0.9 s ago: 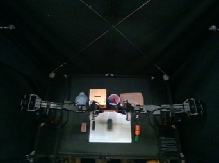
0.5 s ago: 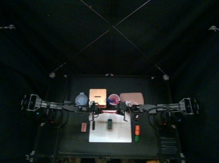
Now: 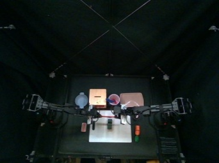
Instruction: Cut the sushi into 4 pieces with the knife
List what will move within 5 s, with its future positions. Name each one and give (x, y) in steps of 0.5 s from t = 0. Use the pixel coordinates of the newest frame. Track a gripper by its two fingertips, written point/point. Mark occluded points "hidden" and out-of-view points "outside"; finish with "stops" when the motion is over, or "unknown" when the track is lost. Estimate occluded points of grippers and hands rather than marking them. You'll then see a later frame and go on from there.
red knife: (109, 117) (110, 118) (110, 119) (110, 119) (110, 121) (110, 122) (110, 123) (110, 123) (110, 124) (110, 127) (110, 128)
dark green sushi piece: (110, 120) (110, 120) (110, 120) (110, 120) hidden hidden hidden hidden (124, 115) (123, 117) (123, 118)
dark green sushi piece: (110, 123) (110, 123) (110, 123) (110, 123) (110, 125) (109, 126) stops
dark green sushi piece: (109, 126) (109, 126) (109, 126) (109, 126) (109, 127) (109, 129) stops
dark green sushi piece: (109, 128) (109, 128) (109, 128) (109, 128) (109, 129) (109, 131) stops
robot's left gripper: (102, 114)/(101, 117) (103, 117)/(102, 119) (105, 118)/(104, 121) (104, 119)/(104, 122) (103, 121)/(103, 124) (103, 122)/(103, 124) (103, 121)/(103, 124) (104, 119)/(103, 122) (103, 124)/(102, 127) (103, 125)/(103, 128) (103, 126)/(103, 129)
robot's right gripper: (115, 118)/(115, 118) (115, 120)/(115, 120) (117, 121)/(117, 120) (117, 121)/(117, 120) (116, 123)/(116, 122) (116, 124)/(116, 124) (116, 125)/(116, 124) (116, 122)/(116, 122) (116, 127)/(116, 127) (117, 129)/(117, 128) (117, 130)/(117, 130)

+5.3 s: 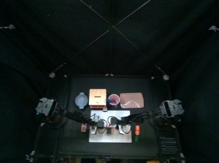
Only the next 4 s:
red knife: (110, 128) (111, 125) (111, 121) (110, 124) (110, 128) (110, 130) (110, 130) (110, 128) (110, 127)
dark green sushi piece: (109, 127) (110, 123) (111, 118) (111, 117) (111, 119) stops
dark green sushi piece: (109, 130) (109, 130) (109, 130) (109, 130) (109, 130) (109, 130) (109, 130) (109, 127) (109, 125)
robot's left gripper: (103, 126)/(103, 129) (104, 122)/(104, 124) (105, 118)/(104, 121) (103, 124)/(102, 127) (103, 129)/(102, 131) (102, 130)/(102, 133) (102, 130)/(101, 133) (102, 129)/(102, 131) (104, 124)/(103, 126)
robot's right gripper: (117, 130)/(117, 129) (116, 125)/(116, 125) (117, 122)/(117, 122) (117, 127)/(117, 126) (117, 130)/(117, 130) (117, 132)/(117, 131) (117, 132)/(116, 131) (116, 132)/(116, 131) (117, 127)/(117, 127)

